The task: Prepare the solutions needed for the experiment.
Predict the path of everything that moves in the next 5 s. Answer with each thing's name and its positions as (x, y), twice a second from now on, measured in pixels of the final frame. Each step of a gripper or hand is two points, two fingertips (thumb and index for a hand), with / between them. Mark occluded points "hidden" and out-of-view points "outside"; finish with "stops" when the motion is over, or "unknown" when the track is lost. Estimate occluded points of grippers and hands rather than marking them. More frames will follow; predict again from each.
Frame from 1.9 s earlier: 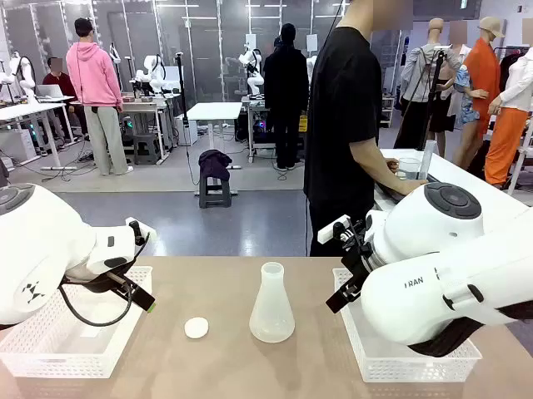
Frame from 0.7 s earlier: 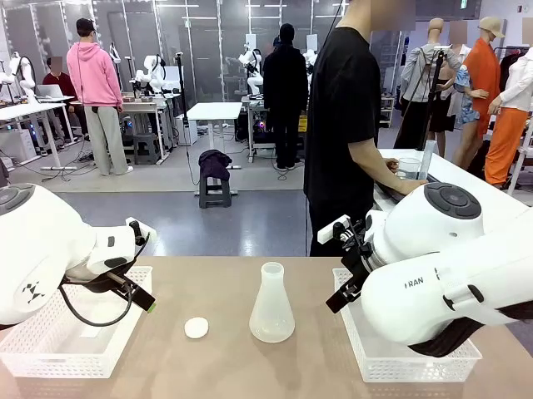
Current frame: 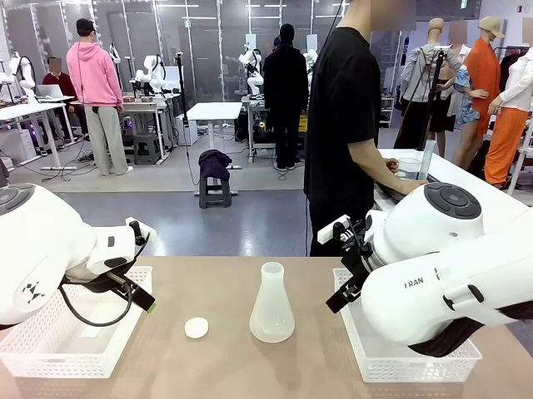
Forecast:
plastic graduated cylinder: (426, 167) (426, 167) (426, 167) (426, 167) (400, 168) (347, 165) (281, 168) (250, 173) (234, 183) (231, 199) (219, 210)
clear plastic beaker with handle: (407, 171) (407, 171) (407, 171) (407, 171) (406, 169) (386, 170) (329, 178) (300, 185) (291, 197) (298, 219) (292, 230)
hand on the left: (423, 180)/(428, 185) (423, 181)/(428, 185) (421, 182)/(426, 187) (422, 181)/(427, 186) (402, 172)/(407, 178) (349, 176)/(352, 184) (282, 179)/(284, 187) (253, 185)/(253, 194) (242, 194)/(238, 205) (239, 208)/(233, 222) (228, 220)/(221, 234)
hand on the right: (396, 161)/(398, 167) (396, 161)/(398, 167) (396, 161)/(398, 167) (395, 159)/(398, 165) (393, 155)/(397, 161) (381, 155)/(387, 158) (332, 159)/(339, 164) (306, 165)/(313, 171) (299, 175)/(306, 182) (307, 193)/(315, 201) (299, 203)/(308, 210)
robot's left gripper: (151, 308)/(124, 290) (152, 308)/(126, 296) (106, 270)/(92, 281) (42, 221)/(58, 252) (31, 213)/(57, 250) (43, 205)/(68, 242) stops
robot's right gripper: (359, 287)/(332, 308) (353, 283)/(323, 297) (363, 259)/(338, 255) (369, 247)/(366, 229) (379, 245)/(388, 213) (392, 241)/(393, 200) (391, 242)/(393, 202) (403, 238)/(399, 225) (383, 208)/(380, 223) (381, 214)/(382, 234) (381, 215)/(385, 237)

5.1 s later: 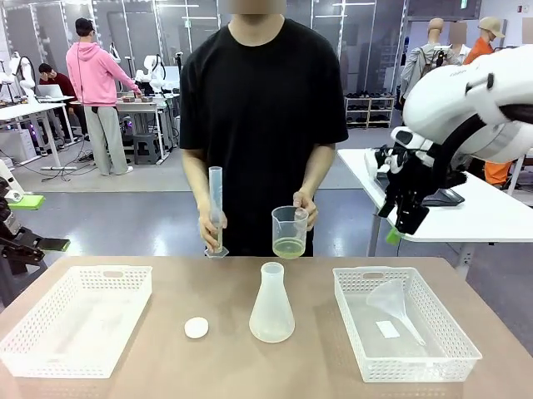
translucent plastic funnel: (394, 307) (394, 307) (394, 307) (394, 307) (394, 306) (395, 305) (396, 303) (391, 282) (387, 261) (388, 231) (390, 201)
plastic graduated cylinder: (216, 212) (209, 219) (213, 218) (211, 218) (211, 220) (212, 221) (213, 223) (216, 223) (219, 223) stops
robot's right gripper: (381, 220)/(388, 243) (376, 248)/(394, 269) (378, 266)/(398, 284) (382, 280)/(403, 296) (386, 288)/(402, 299) (394, 294)/(399, 297) (397, 292)/(399, 292) (394, 282)/(395, 283) (392, 249)/(393, 250) (400, 213)/(401, 215) (402, 193)/(403, 196)

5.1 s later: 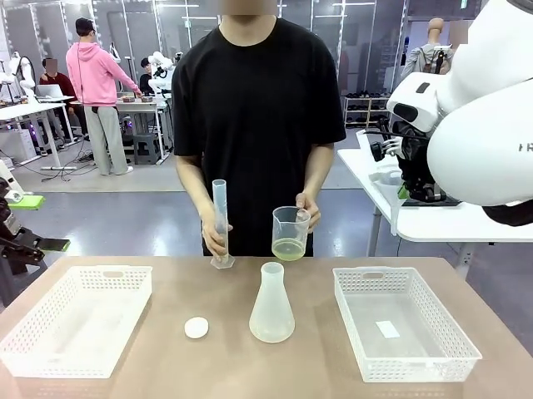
translucent plastic funnel: (390, 195) (345, 191) (299, 187) (264, 186) (269, 195) (271, 215) (272, 233) (270, 244) (270, 255) (272, 262) (272, 262)
robot's right gripper: (402, 194)/(402, 196) (402, 194)/(403, 197) (332, 189)/(333, 191) (280, 191)/(281, 194) (285, 200)/(286, 203) (290, 221)/(291, 224) (285, 235)/(286, 237) (279, 245)/(281, 247) (278, 252)/(282, 259) (276, 250)/(284, 263) (275, 243)/(290, 267)

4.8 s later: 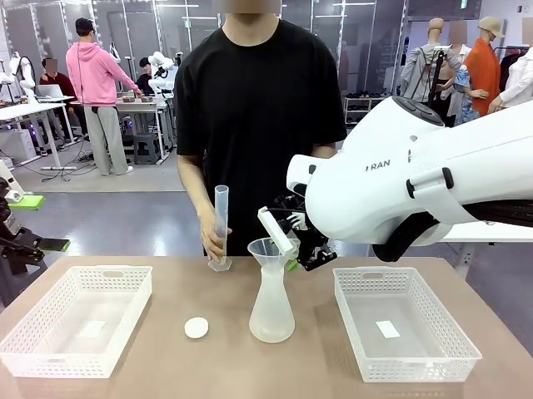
plastic graduated cylinder: (221, 229) (218, 233) (219, 229) (218, 225) (219, 223) (219, 219) (219, 215) (219, 213) (218, 209) (219, 205) (219, 202)
clear plastic beaker with handle: hidden hidden (308, 227) (311, 220) (312, 219) (310, 219) (309, 216) (308, 215) (306, 216) (302, 218) (299, 219)
hand on the left: (231, 231)/(222, 244) (227, 234)/(219, 247) (219, 221)/(217, 241) (217, 217)/(213, 236) (218, 214)/(211, 232) (219, 210)/(210, 228) (220, 205)/(209, 223) (220, 203)/(208, 220) (221, 199)/(208, 215) (223, 195)/(208, 210) (224, 192)/(209, 207)
hand on the right: (306, 208)/(316, 214) (308, 207)/(317, 214) (312, 199)/(321, 206) (315, 187)/(323, 195) (310, 187)/(318, 194) (301, 190)/(310, 195) (293, 189)/(302, 193) (287, 190)/(296, 193) (280, 193)/(289, 195) (271, 196)/(279, 199) (267, 198)/(275, 201)
robot's right gripper: (275, 244)/(289, 267) (275, 243)/(290, 267) (275, 236)/(291, 261) (300, 201)/(315, 229) (379, 221)/(385, 249) (382, 222)/(388, 250) (363, 254)/(365, 269) (370, 270)/(369, 257) (366, 265)/(366, 236) stops

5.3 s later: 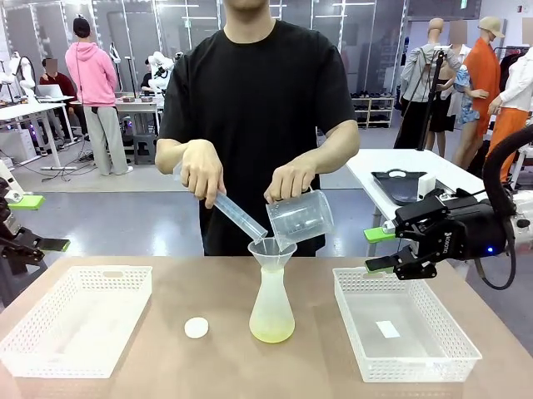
plastic graduated cylinder: (220, 203) (222, 207) (224, 218) (216, 212) (217, 207) (263, 212) (335, 222) (358, 260) (363, 266) stops
clear plastic beaker with handle: (300, 219) (303, 214) (306, 212) (306, 216) (313, 218) (348, 235) (399, 261) (400, 286) (399, 291) stops
hand on the left: (225, 193)/(209, 208) (223, 196)/(212, 213) (223, 211)/(221, 230) (216, 214)/(221, 230) (218, 215)/(226, 230) (266, 219)/(273, 234) (340, 227)/(345, 239) (360, 266)/(362, 280) (343, 265)/(342, 278) (252, 235)/(246, 243) (200, 253)/(195, 262)
hand on the right: (267, 198)/(276, 200) (284, 187)/(295, 191) (321, 181)/(326, 190) (314, 187)/(321, 195) (314, 190)/(323, 198) (346, 206)/(357, 213) (393, 230)/(406, 238) (400, 254)/(412, 261) (387, 256)/(398, 262) (325, 243)/(331, 249) (316, 252)/(323, 258)
robot's right gripper: (365, 266)/(365, 237) (365, 266)/(365, 237) (365, 266)/(365, 237) (365, 266)/(365, 237) (369, 243)/(365, 219) (353, 217)/(341, 205) (337, 208)/(322, 205) (340, 208)/(326, 204) (322, 213)/(307, 212) (302, 220)/(286, 220) (297, 235)/(281, 234)

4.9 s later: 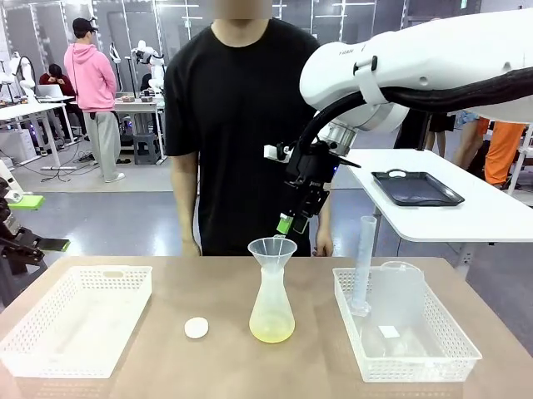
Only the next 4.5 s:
translucent plastic funnel: (272, 262) (272, 262) (272, 262) (272, 262) (273, 260) (273, 256) (276, 229) (284, 204) (295, 202) (353, 211)
hand on the left: (200, 253)/(195, 262) (201, 254)/(196, 263) (208, 251)/(202, 261) (210, 254)/(204, 263) (211, 254)/(206, 263) (209, 254)/(204, 263) (209, 254)/(204, 263) (210, 254)/(205, 263) (213, 252)/(206, 261) (244, 251)/(233, 269)
hand on the right: (317, 253)/(325, 259) (310, 249)/(315, 254) (315, 249)/(319, 254) (315, 253)/(321, 259) (319, 254)/(325, 261) (318, 254)/(324, 261) (317, 254)/(324, 261) (318, 254)/(325, 261) (321, 254)/(327, 261) (323, 253)/(329, 260)
robot's right gripper: (297, 232)/(282, 231) (295, 242)/(280, 241) (290, 250)/(278, 249) (287, 253)/(282, 252) (284, 253)/(283, 253) (284, 249)/(283, 249) (287, 225)/(286, 225) (296, 200)/(295, 200) (306, 197)/(306, 197) (369, 207)/(368, 207)

